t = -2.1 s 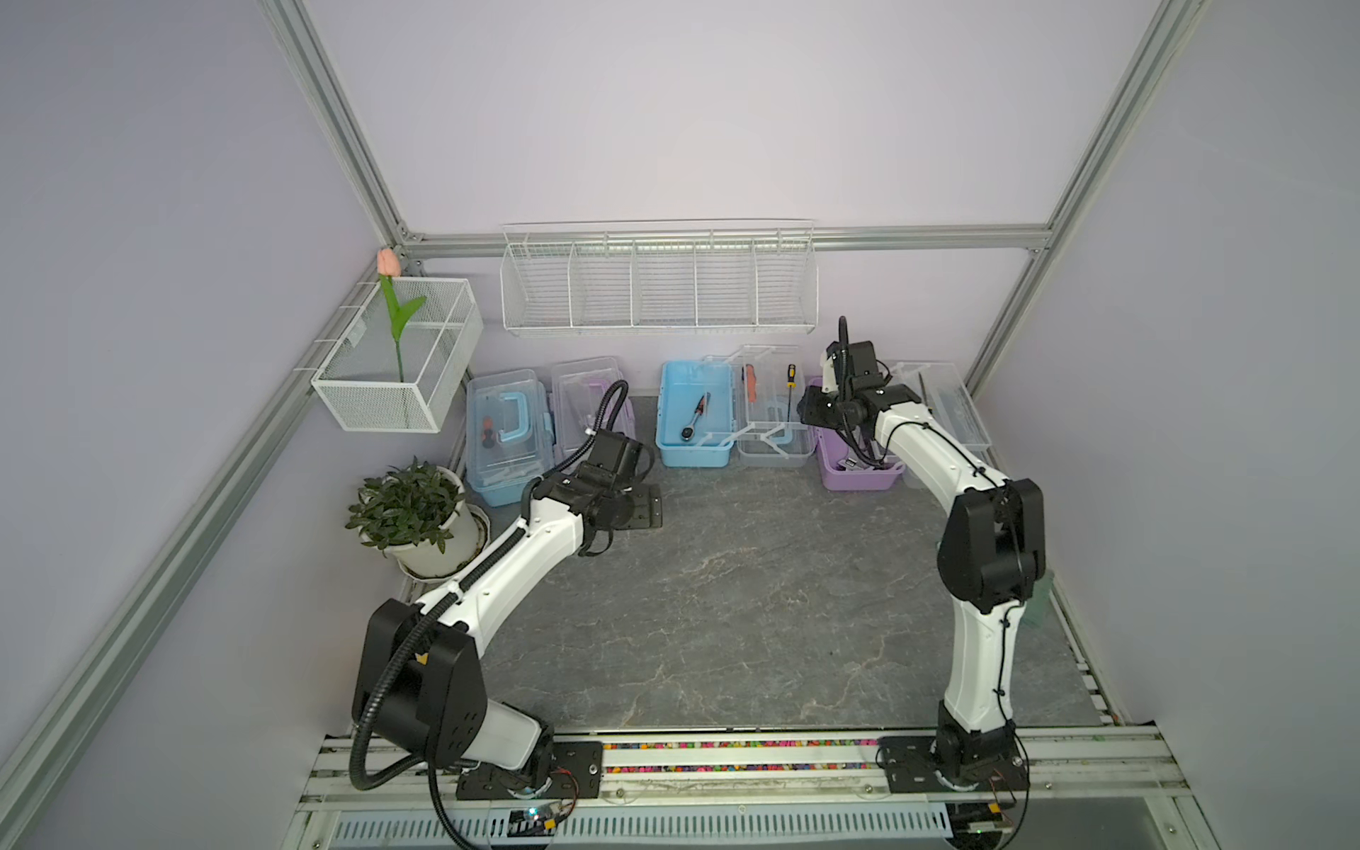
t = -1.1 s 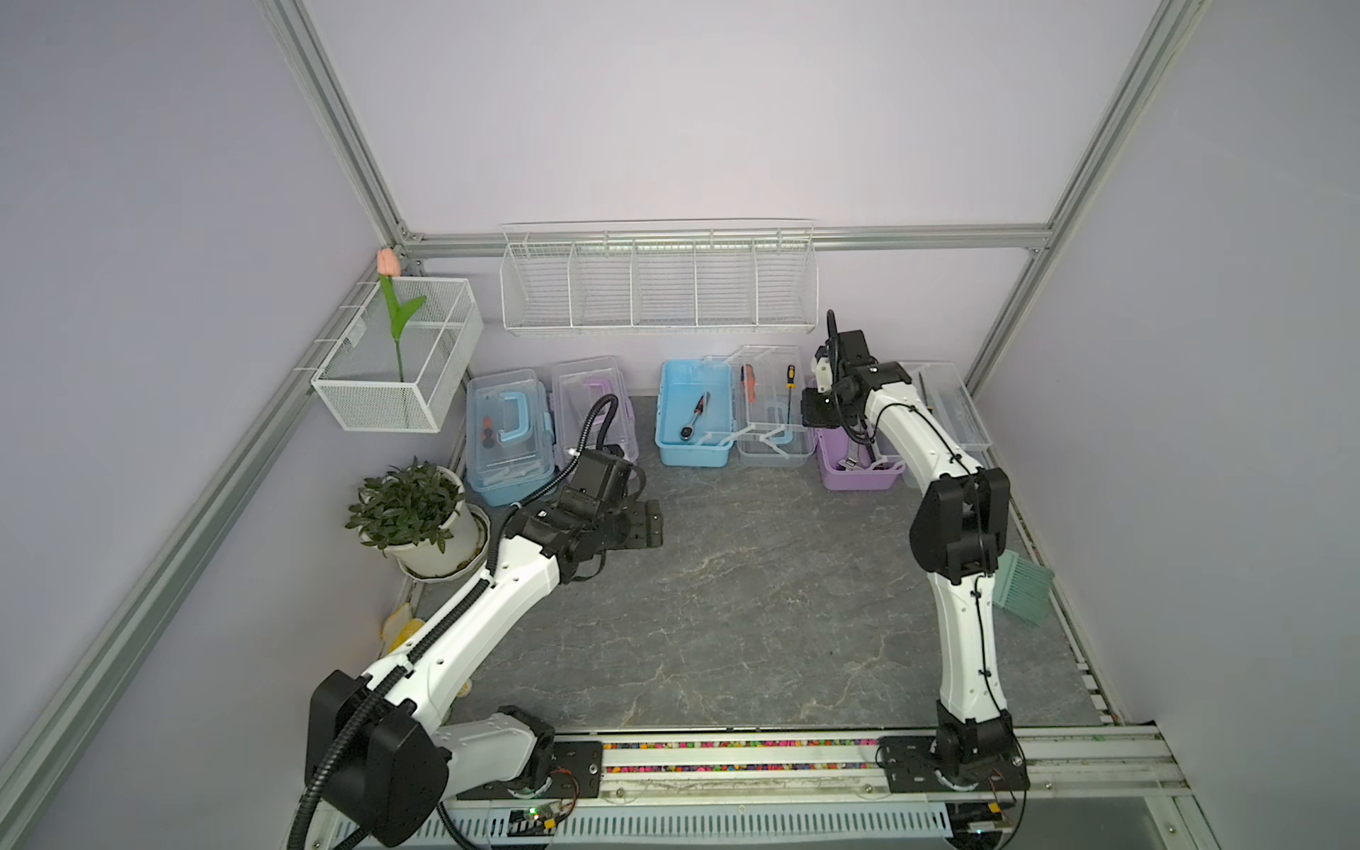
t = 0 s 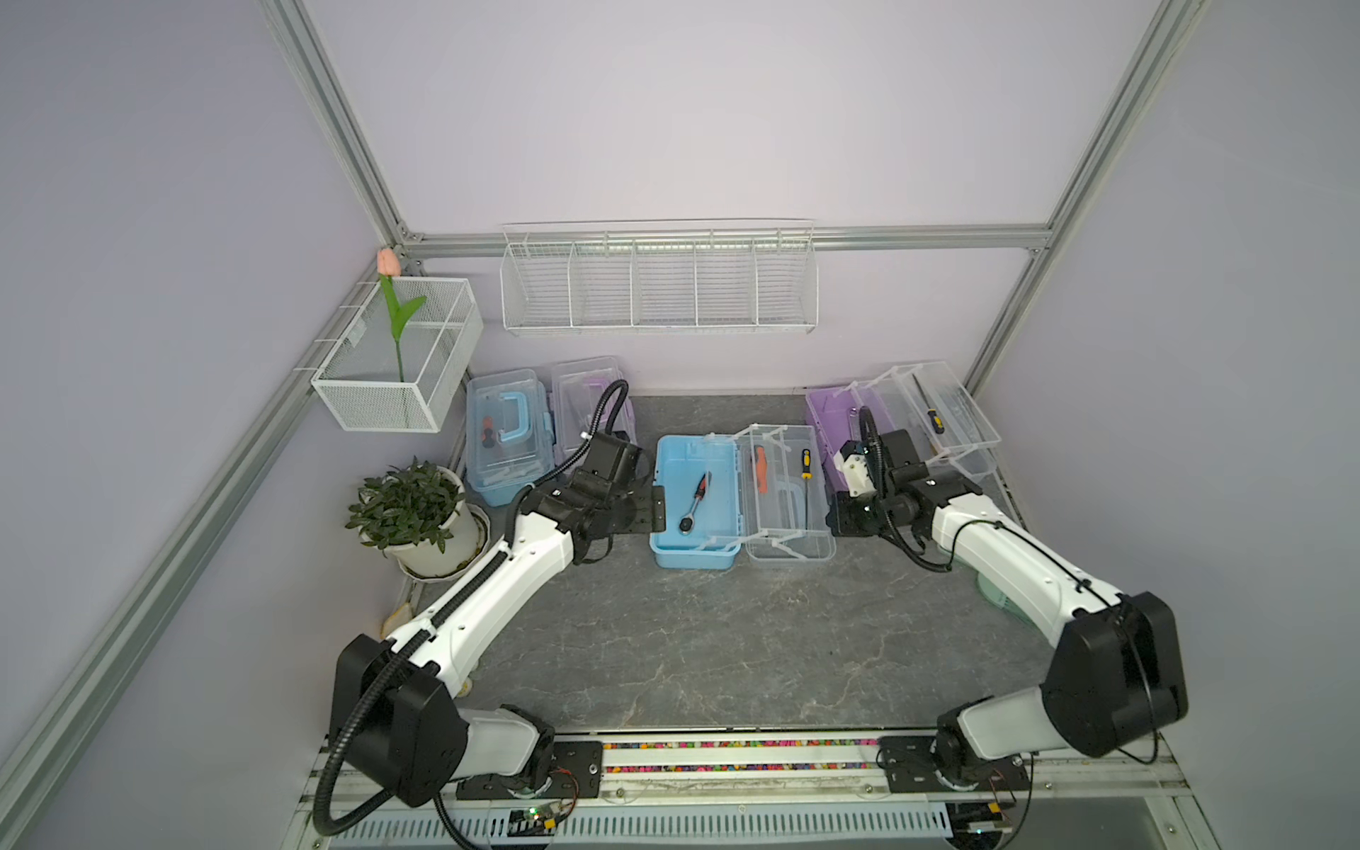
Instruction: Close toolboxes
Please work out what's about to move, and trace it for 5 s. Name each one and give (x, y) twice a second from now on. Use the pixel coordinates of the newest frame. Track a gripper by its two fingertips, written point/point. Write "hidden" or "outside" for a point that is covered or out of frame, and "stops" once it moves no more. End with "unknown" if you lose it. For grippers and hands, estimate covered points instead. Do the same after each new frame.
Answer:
blue toolbox with clear lid: (742, 499) (746, 535) (746, 535) (739, 555) (728, 571) (732, 567) (735, 566) (737, 572) (737, 574) (736, 579) (731, 593)
robot's left gripper: (613, 509)/(660, 507) (641, 433)/(678, 433) (668, 452)/(692, 454) (659, 499)/(676, 501) (628, 560)/(648, 559) (633, 612)/(652, 610) (661, 649)/(662, 649) (700, 653)/(702, 654) (633, 564)/(658, 565) (599, 528)/(628, 525) (576, 516)/(603, 513)
robot's right gripper: (828, 521)/(831, 522) (838, 558)/(860, 560) (837, 604)/(857, 606) (824, 578)/(841, 580) (807, 530)/(826, 532) (811, 521)/(833, 521) (781, 474)/(796, 473) (747, 471)/(764, 469) (816, 550)/(854, 551) (821, 602)/(843, 605) (828, 588)/(843, 591)

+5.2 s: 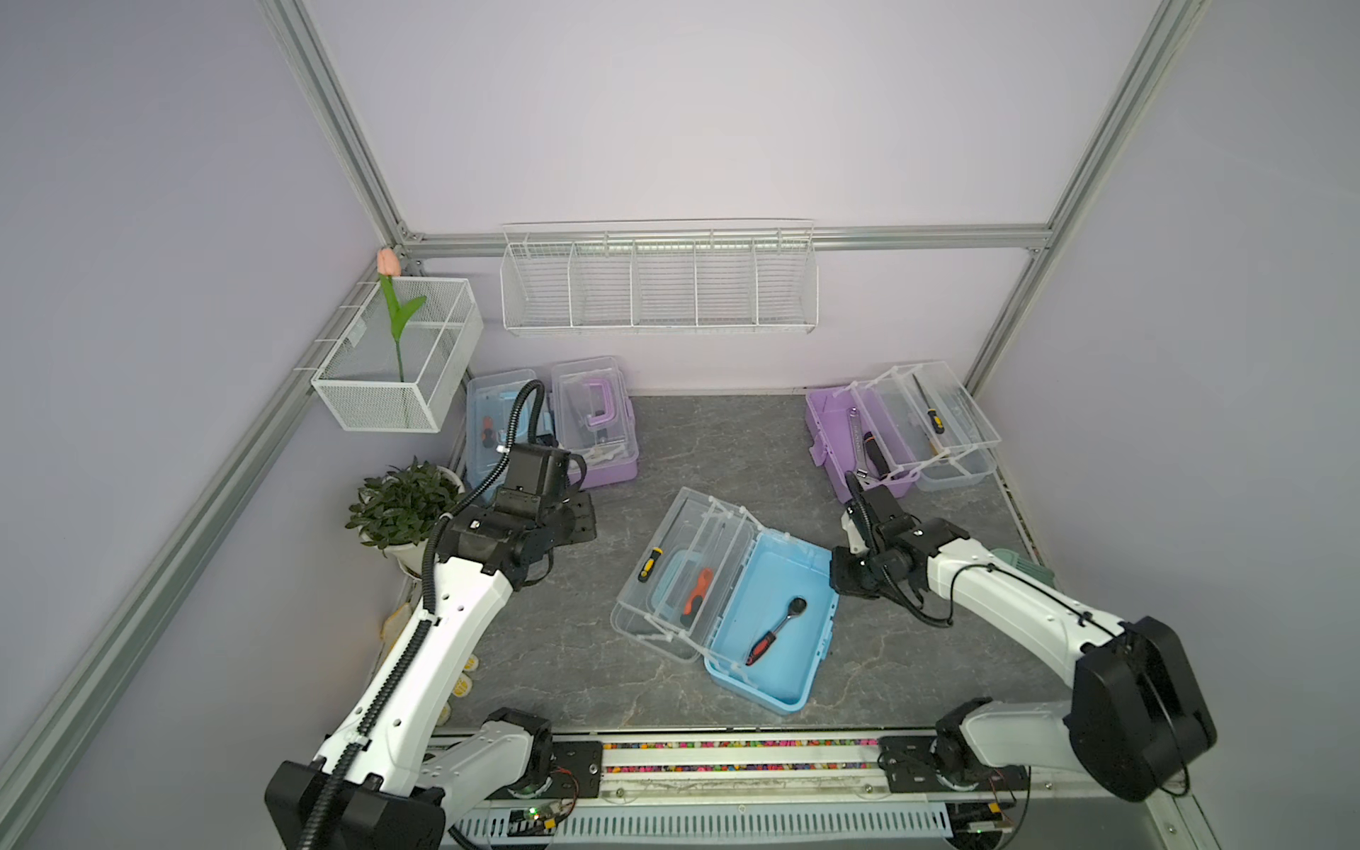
blue toolbox with clear lid: (729, 599) (767, 606) (759, 587) (757, 584) (749, 582) (727, 570) (712, 562) (709, 561) (716, 561) (729, 558) (738, 557)
robot's left gripper: (563, 516)/(590, 511) (577, 537)/(603, 532) (621, 601)/(649, 588) (647, 613)/(660, 607) (651, 607)/(655, 606) (628, 574)/(632, 574) (619, 557)/(623, 557) (628, 550)/(632, 550) (651, 544)/(656, 544) (723, 524)/(727, 525) (754, 539)/(759, 540)
robot's right gripper: (832, 583)/(842, 585) (834, 540)/(839, 540) (824, 524)/(846, 528) (824, 538)/(845, 542) (828, 532)/(840, 535) (822, 519)/(829, 522) (800, 521)/(806, 525) (785, 530)/(791, 534) (784, 531)/(790, 535) (783, 531)/(793, 536) (800, 523)/(811, 530)

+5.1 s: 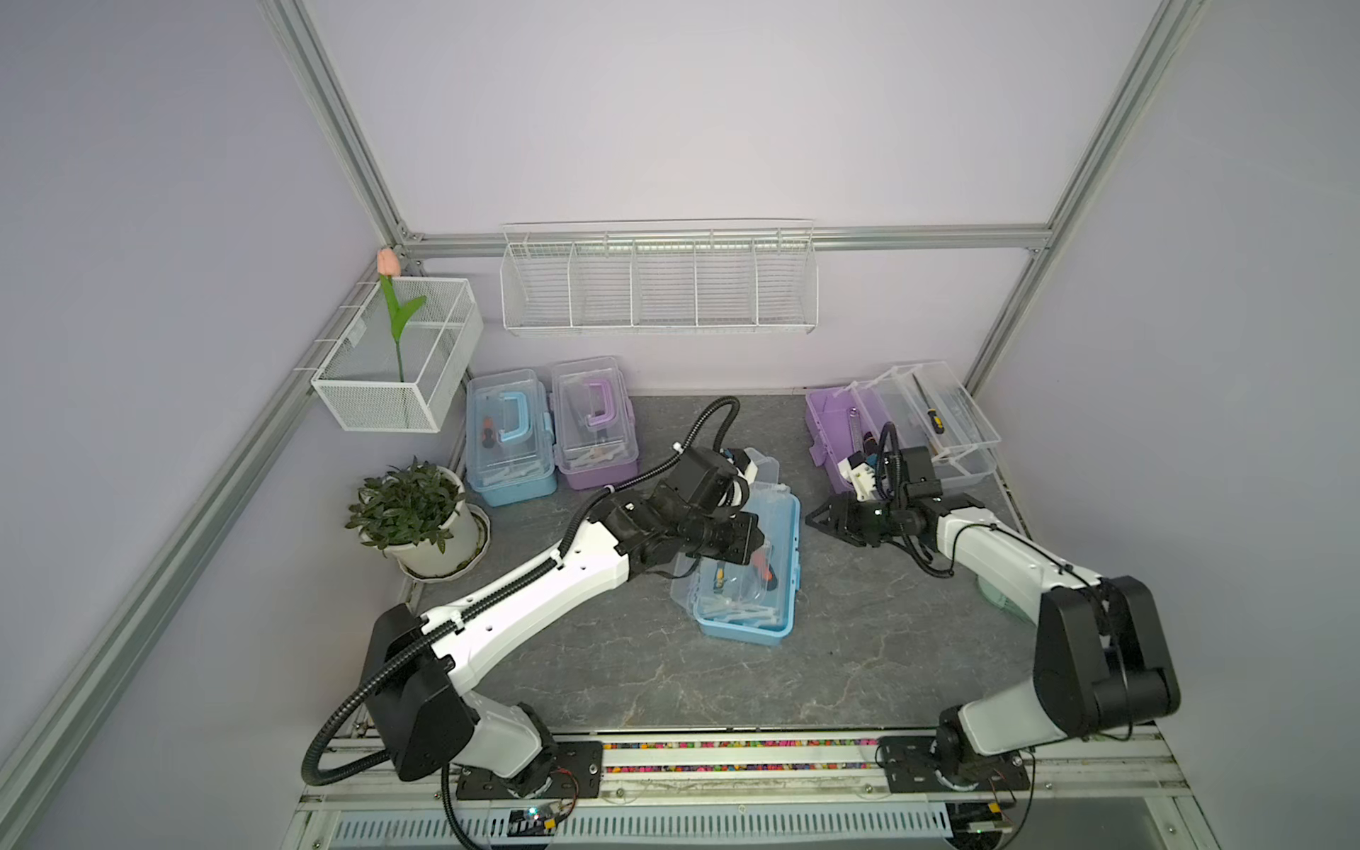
blue toolbox with clear lid: (739, 557) (747, 562) (748, 563) (748, 563) (738, 561) (710, 554) stops
robot's left gripper: (756, 539)/(762, 540) (756, 544)/(765, 546) (716, 528)/(764, 537) (703, 529)/(755, 539) (707, 535)/(751, 538) (661, 539)/(701, 533) (659, 539)/(696, 531) (656, 538)/(693, 529) (656, 537)/(692, 529) (665, 538)/(703, 531) (661, 544)/(710, 536)
robot's right gripper: (806, 521)/(818, 527) (810, 522)/(825, 526) (819, 532)/(840, 537) (815, 534)/(839, 541) (803, 532)/(826, 539) (795, 546)/(814, 556) (753, 570)/(765, 583) (745, 553)/(751, 566) stops

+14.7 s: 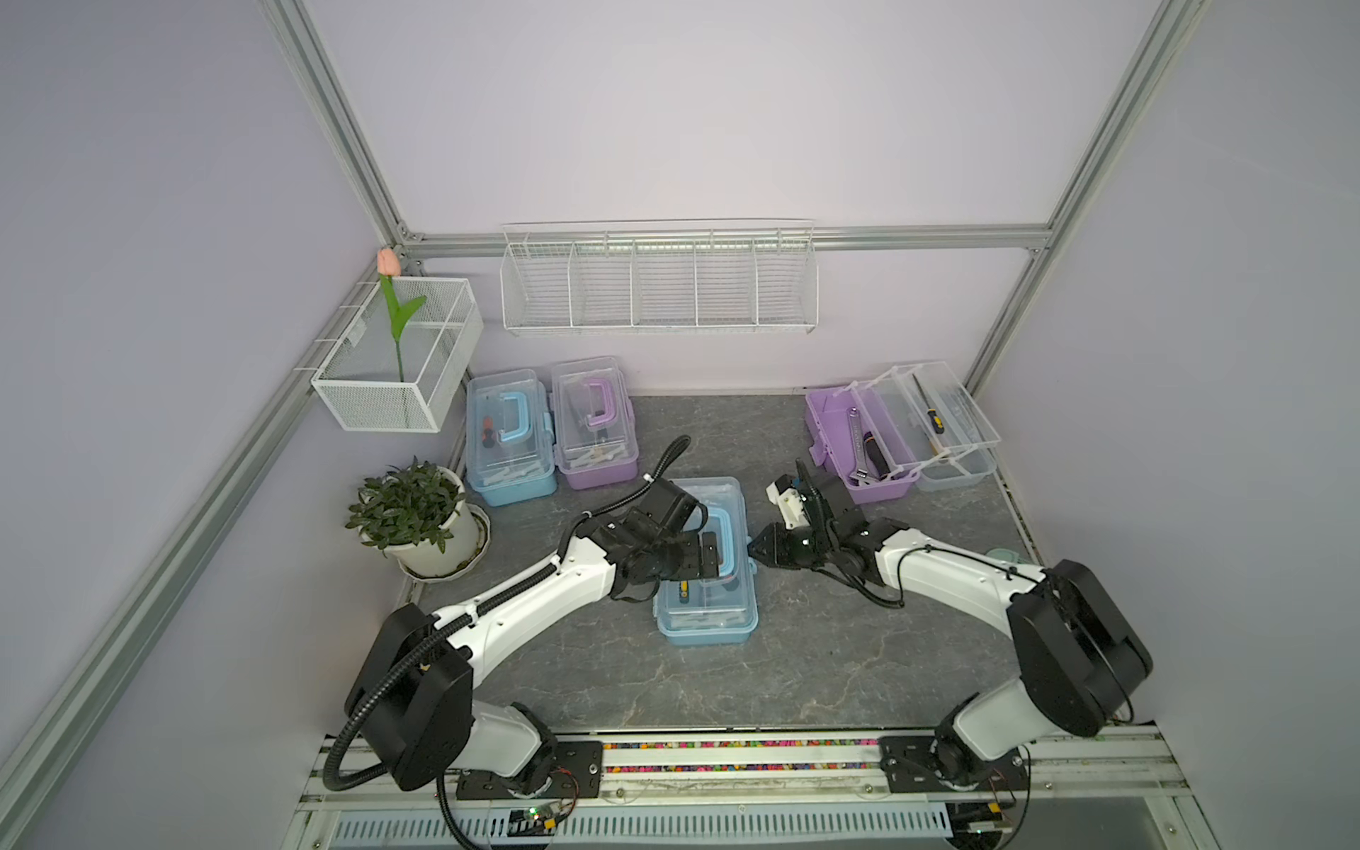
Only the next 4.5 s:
blue toolbox with clear lid: (706, 561) (706, 561) (706, 561) (706, 561) (706, 561) (710, 548) (714, 533) (695, 467) (688, 461) (687, 455)
robot's left gripper: (665, 565)/(717, 560) (663, 565)/(716, 560) (664, 564)/(716, 560) (665, 563)/(717, 560) (659, 510)/(717, 515) (562, 512)/(624, 509) (573, 524)/(632, 520) (603, 560)/(655, 555) (657, 555)/(701, 551) (706, 519)/(734, 518)
robot's right gripper: (745, 552)/(754, 553) (763, 553)/(772, 555) (758, 565)/(767, 565) (753, 567)/(762, 567) (757, 544)/(791, 539) (722, 546)/(755, 540) (729, 506)/(750, 504) (715, 436)/(732, 437) (726, 445)/(754, 443) (822, 469)/(854, 469)

